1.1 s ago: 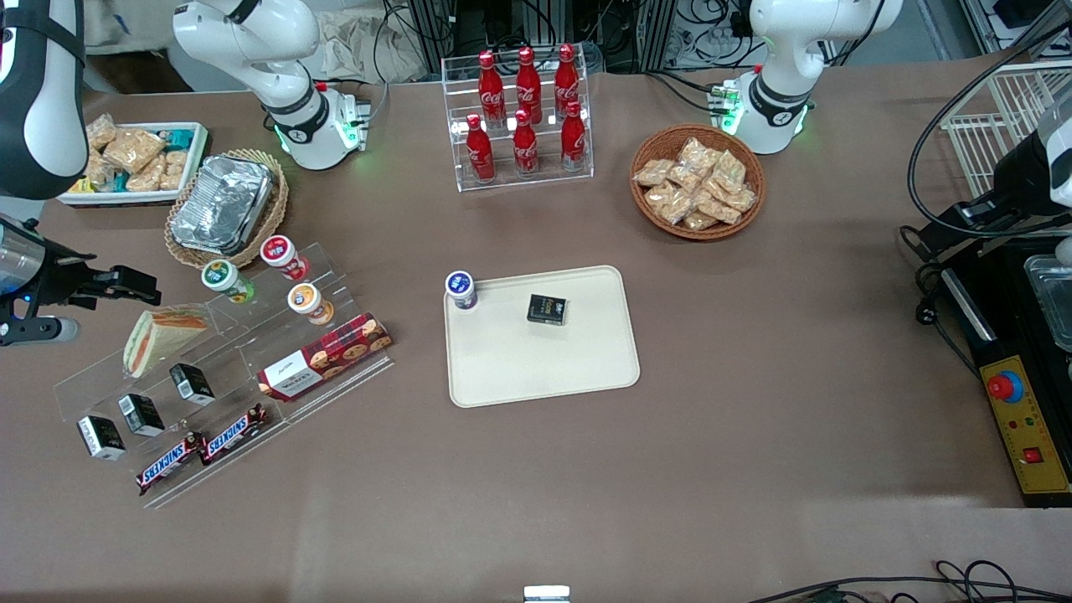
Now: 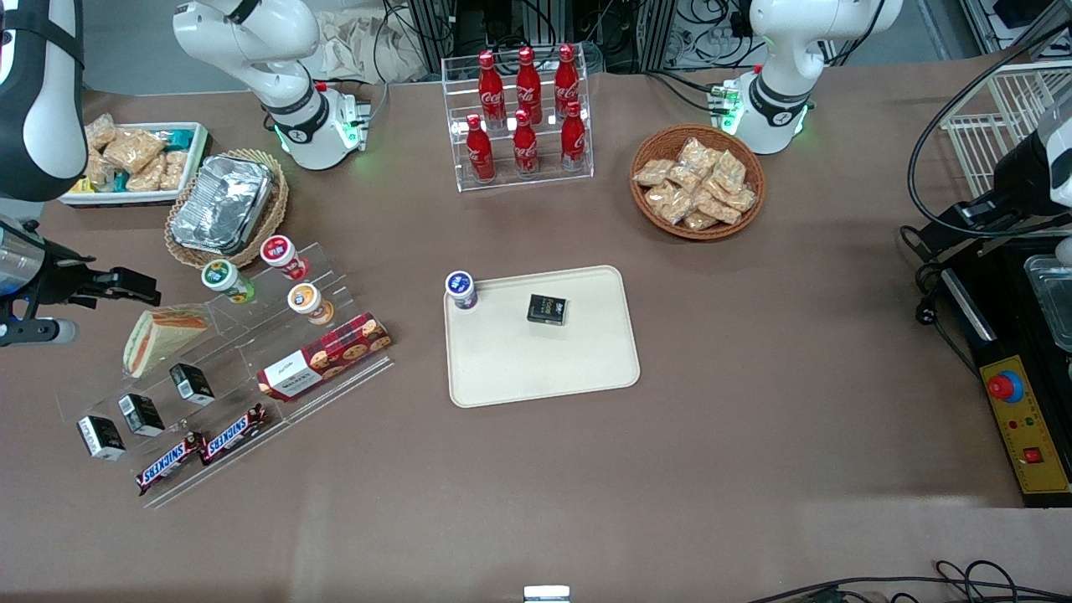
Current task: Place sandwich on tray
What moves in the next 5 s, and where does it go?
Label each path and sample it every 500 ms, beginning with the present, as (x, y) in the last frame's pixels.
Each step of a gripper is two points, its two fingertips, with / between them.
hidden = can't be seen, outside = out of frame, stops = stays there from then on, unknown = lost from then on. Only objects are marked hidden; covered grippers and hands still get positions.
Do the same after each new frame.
wrapped triangular sandwich: (161, 337) (161, 337) (161, 337) (161, 337) (161, 337) (161, 337) (161, 337) (161, 337) (160, 340) (157, 354) (221, 358)
gripper: (98, 302)/(156, 300) (86, 296)/(140, 308) (73, 300)/(117, 326) (104, 306)/(132, 343) (127, 317)/(149, 358) (139, 317)/(159, 357) (143, 308)/(156, 333) (148, 310)/(157, 326) (153, 319)/(153, 319) (125, 327)/(125, 328) (130, 339)/(130, 339)

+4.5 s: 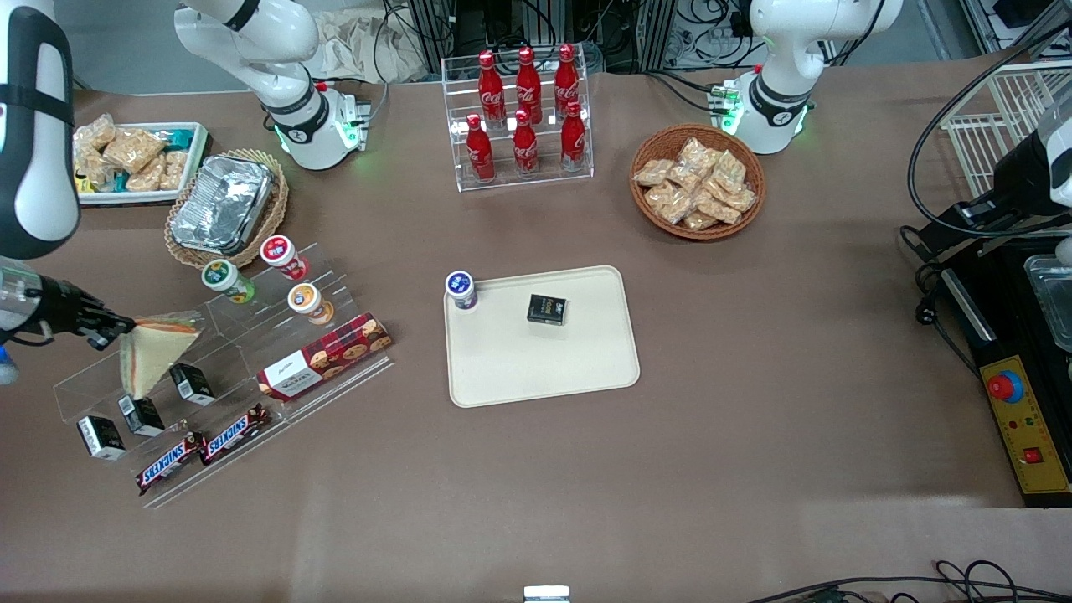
wrapped triangular sandwich: (152, 353) (216, 358) (280, 363) (396, 363) (484, 357) (518, 349) stops
gripper: (129, 327)/(129, 327) (123, 338)/(124, 338) (242, 331)/(242, 331) (367, 331)/(367, 331) (453, 335)/(453, 335) (493, 333)/(493, 333) (498, 336)/(500, 332) (460, 365)/(488, 338) (328, 359)/(384, 339) (225, 339)/(287, 331) (141, 320)/(200, 322)

